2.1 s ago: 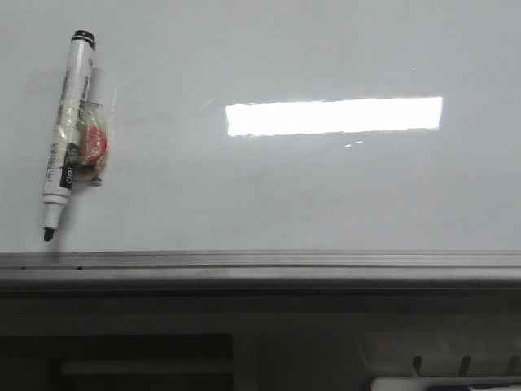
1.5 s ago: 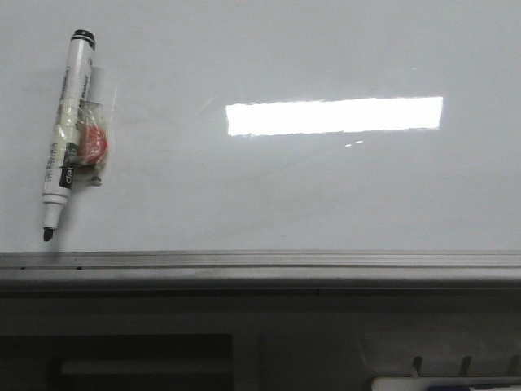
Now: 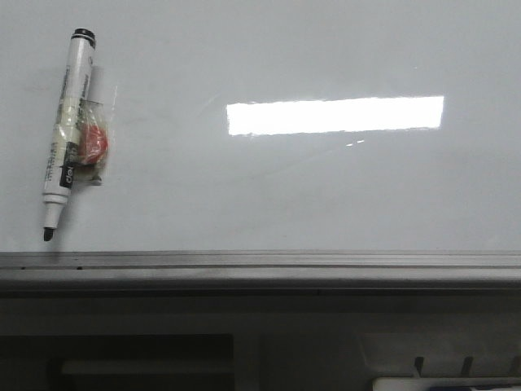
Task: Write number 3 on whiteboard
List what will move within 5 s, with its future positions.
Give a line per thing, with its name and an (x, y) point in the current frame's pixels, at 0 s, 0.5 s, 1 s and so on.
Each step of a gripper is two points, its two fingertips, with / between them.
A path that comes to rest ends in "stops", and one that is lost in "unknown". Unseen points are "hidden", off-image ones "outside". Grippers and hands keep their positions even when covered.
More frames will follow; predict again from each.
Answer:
white marker with taped red magnet: (68, 132) (68, 132) (68, 132) (68, 132) (68, 132) (71, 132) (86, 132) (110, 113) (136, 80) (149, 74) (150, 78)
left black gripper: outside outside outside outside (66, 156)/(46, 141) (95, 183)/(74, 166) (97, 200)/(79, 180) (95, 195)/(76, 168) (104, 172)/(82, 133) (115, 168)/(96, 124) (116, 174)/(97, 128)
right black gripper: outside outside outside outside outside outside outside outside outside (293, 112)/(311, 71) (155, 96)/(175, 74)

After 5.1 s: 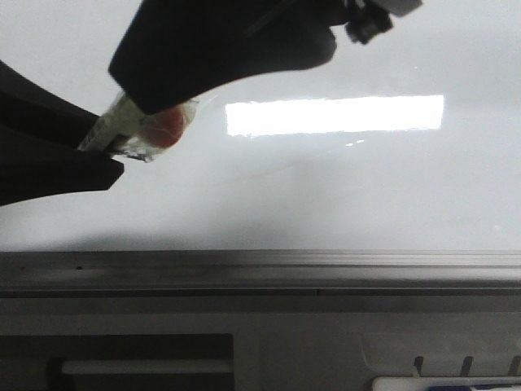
white marker with taped red magnet: (151, 79) (147, 73) (174, 43) (201, 12) (219, 3) (226, 44) (214, 100) (209, 121) (233, 86) (201, 86) (184, 85)
left black gripper: (116, 175)/(97, 129) (110, 167)/(94, 98) outside outside outside outside outside outside (54, 72)/(27, 18) (142, 125)/(108, 70) (168, 152)/(134, 95)
right black gripper: (128, 93)/(148, 75) (130, 78)/(155, 72) outside outside outside (234, 44)/(252, 46) (220, 73)/(239, 74) (214, 92)/(233, 91) (243, 51)/(260, 51) (209, 52)/(228, 50) (190, 49)/(209, 47)

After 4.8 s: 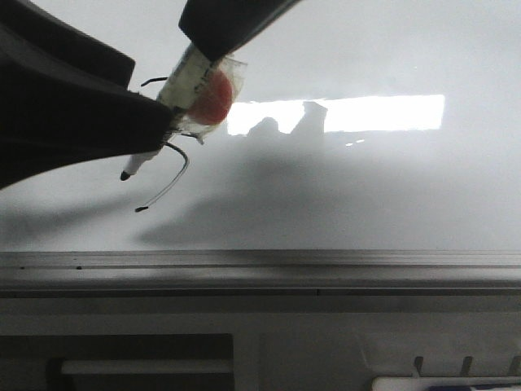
white marker with taped red magnet: (190, 80) (174, 93) (171, 97) (142, 80) (60, 109) (59, 118) (58, 123) stops
left black gripper: (167, 130)/(130, 77) (168, 184)/(138, 124) (168, 194)/(134, 147) (153, 174)/(126, 153) (86, 186)/(40, 99) (97, 183)/(36, 94) (52, 144)/(14, 71) outside outside outside outside
right black gripper: (195, 45)/(215, 44) (182, 55)/(201, 51) (180, 55)/(199, 51) (152, 45)/(247, 29) (183, 14)/(267, 0) (184, 13)/(267, 0) (212, 7)/(266, 0) outside outside outside outside

